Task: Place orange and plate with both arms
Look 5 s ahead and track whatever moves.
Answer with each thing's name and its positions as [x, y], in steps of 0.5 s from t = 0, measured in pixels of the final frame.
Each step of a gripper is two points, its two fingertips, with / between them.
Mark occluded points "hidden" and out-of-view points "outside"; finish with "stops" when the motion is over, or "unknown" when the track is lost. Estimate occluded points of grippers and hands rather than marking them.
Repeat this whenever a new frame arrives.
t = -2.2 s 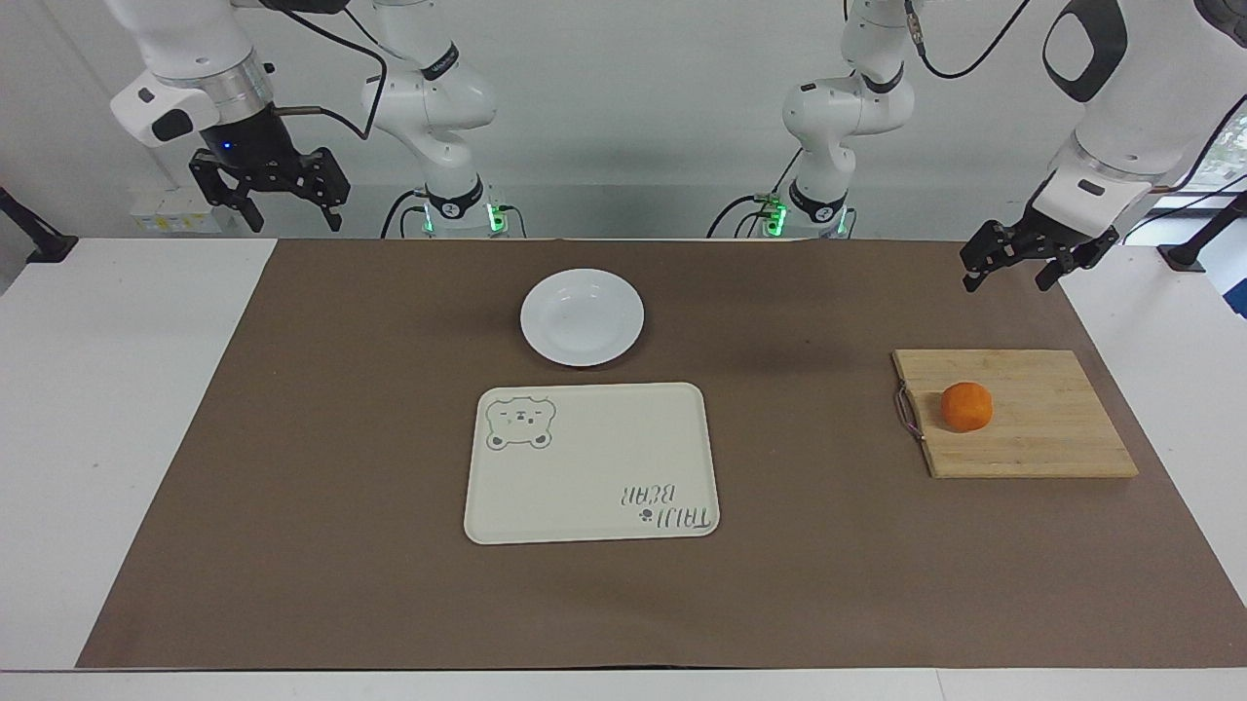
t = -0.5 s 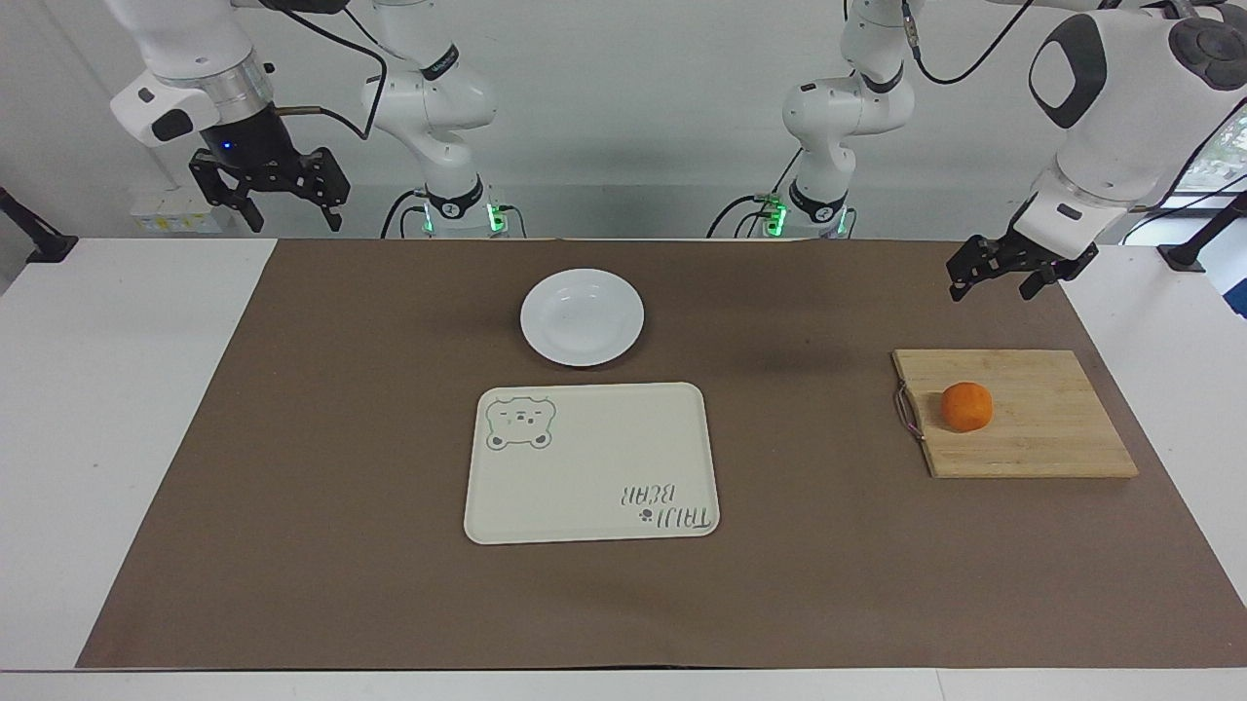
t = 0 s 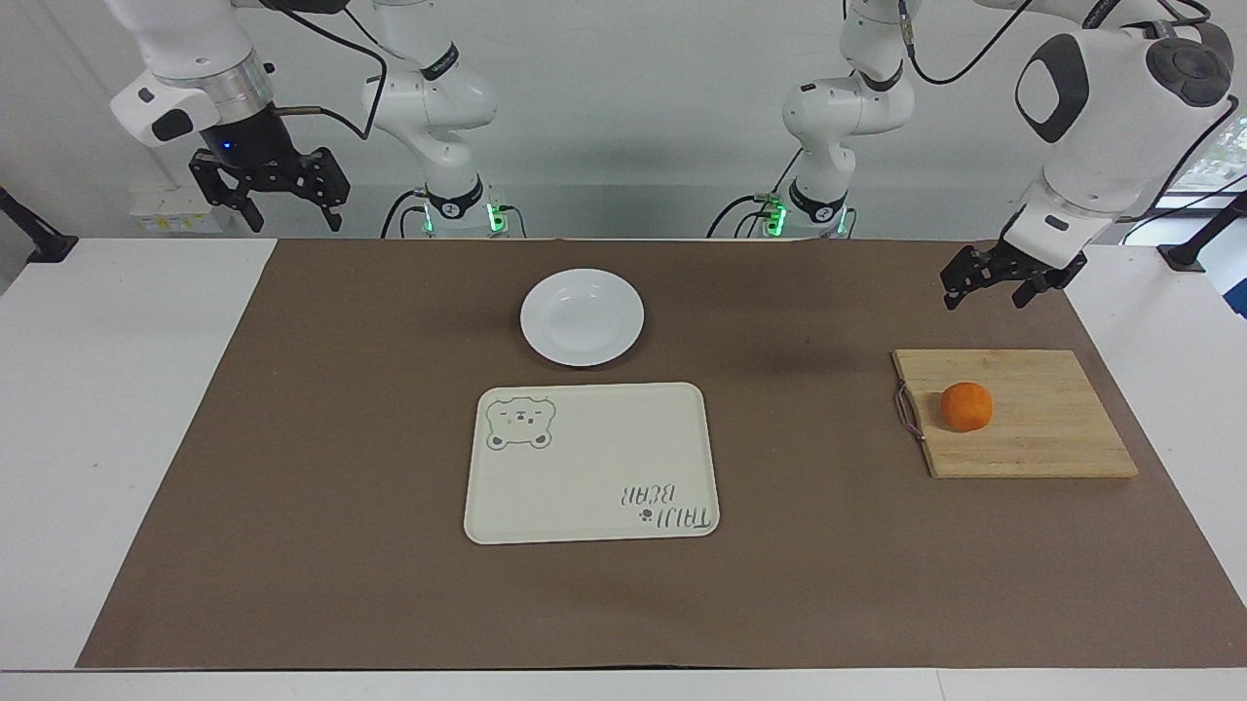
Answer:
orange: [966, 405] [966, 405] [966, 405] [966, 405] [966, 407] [975, 409] [988, 404] [999, 372] [987, 321] [921, 285] [796, 273]
robot's left gripper: [954, 303]/[1018, 300] [972, 317]/[1034, 314] [983, 343]/[1043, 341] [977, 381]/[1034, 381] [959, 401]/[1013, 403] [949, 417]/[996, 418] [956, 414]/[995, 416] [971, 389]/[1013, 389] [958, 333]/[1004, 331] [892, 293]/[940, 294] [771, 275]/[818, 280]

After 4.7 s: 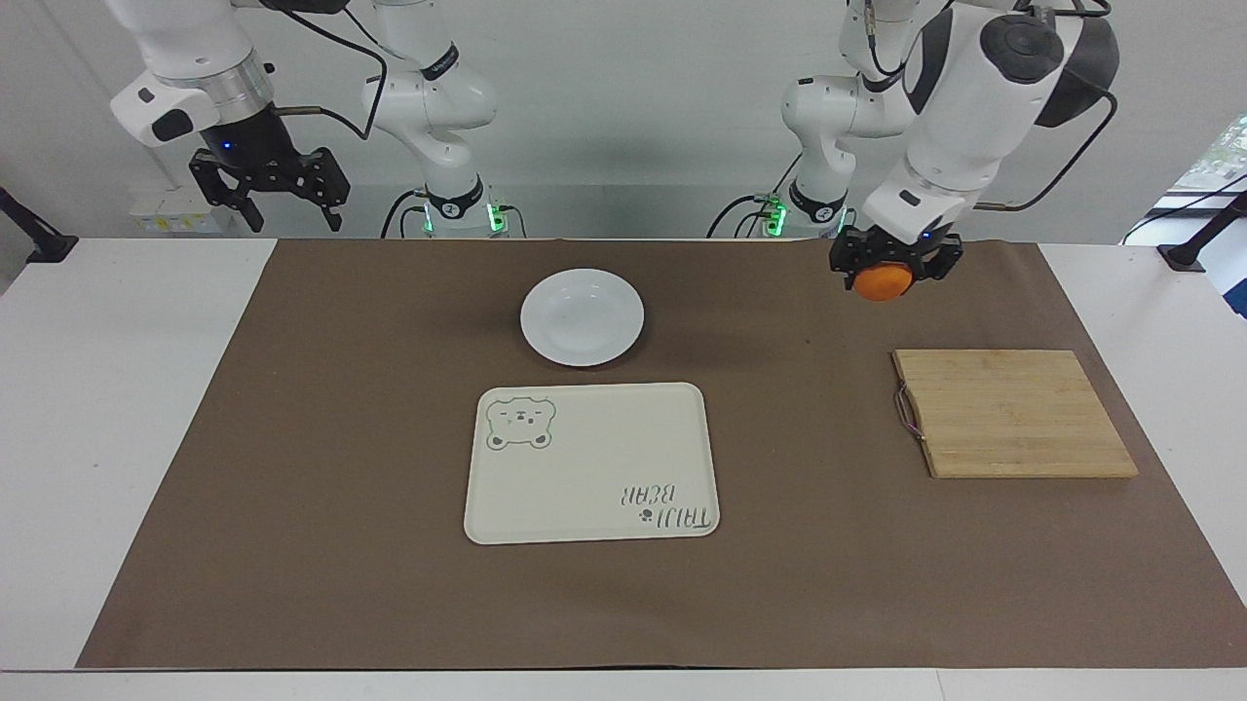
orange: [883, 278] [742, 269] [645, 282] [586, 298] [583, 313] stops
robot's left gripper: [847, 287]/[896, 290] [718, 277]/[763, 284] [604, 295]/[644, 299] [564, 309]/[601, 312] [555, 317]/[602, 319] [587, 319]/[640, 318] [736, 340]/[798, 341] [876, 348]/[940, 347] [918, 301]/[984, 301] [939, 289]/[1006, 290] [941, 284]/[1008, 285]
robot's right gripper: [261, 225]/[334, 225] [261, 225]/[334, 225] [261, 225]/[334, 225] [261, 225]/[334, 225] [261, 225]/[334, 225] [261, 225]/[334, 225] [261, 225]/[334, 225] [262, 226]/[335, 225] [339, 268]/[398, 253] [422, 306]/[462, 287] [466, 320]/[497, 300]

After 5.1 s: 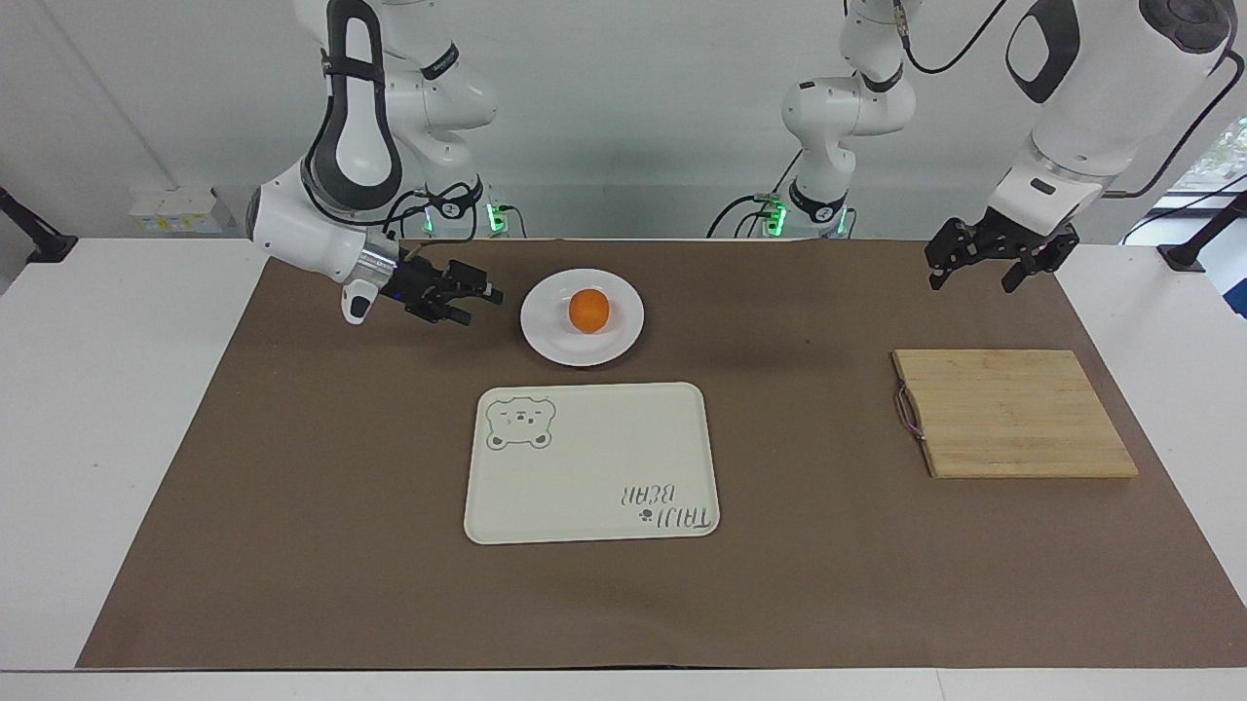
orange: [588, 310] [588, 310] [588, 310] [588, 310] [592, 310] [598, 311] [586, 319] [584, 350] [594, 408] [616, 445] [602, 438]
white plate: [583, 315] [583, 315] [583, 315] [583, 315] [584, 317] [588, 319] [574, 329] [573, 359] [583, 412] [606, 449] [590, 444]
robot's right gripper: [472, 320]/[501, 301] [490, 319]/[516, 301] [510, 319]/[534, 302] [517, 312]/[541, 296] [530, 309]/[539, 303] [538, 307]/[539, 306] [521, 313]/[522, 312] [511, 336]/[512, 335] [527, 396]/[528, 396] [550, 427]/[551, 426] [534, 418]/[536, 417]

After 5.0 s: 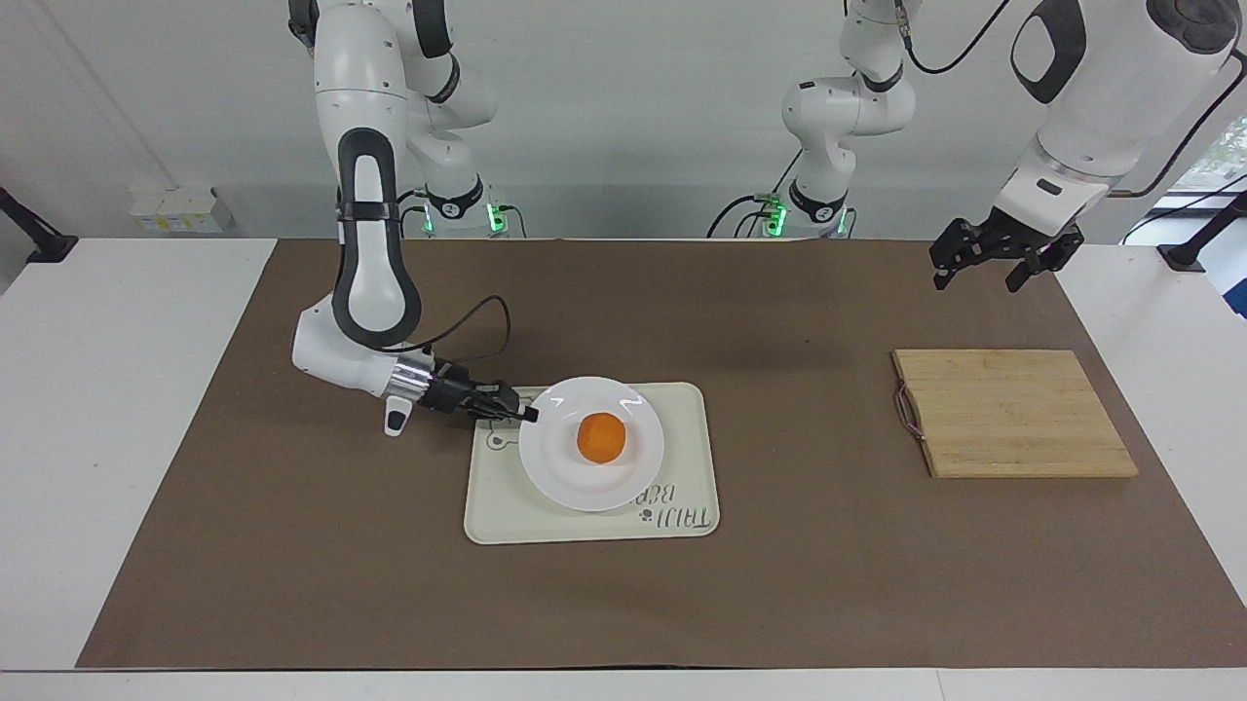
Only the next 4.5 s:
robot's right gripper: [534, 418]/[536, 417] [505, 429]/[527, 417] [446, 423]/[485, 412] [396, 366]/[447, 366] [334, 317]/[394, 319] [306, 266]/[374, 268] [308, 259]/[376, 260] [303, 259]/[371, 260] [292, 254]/[361, 257] [285, 236]/[355, 237]

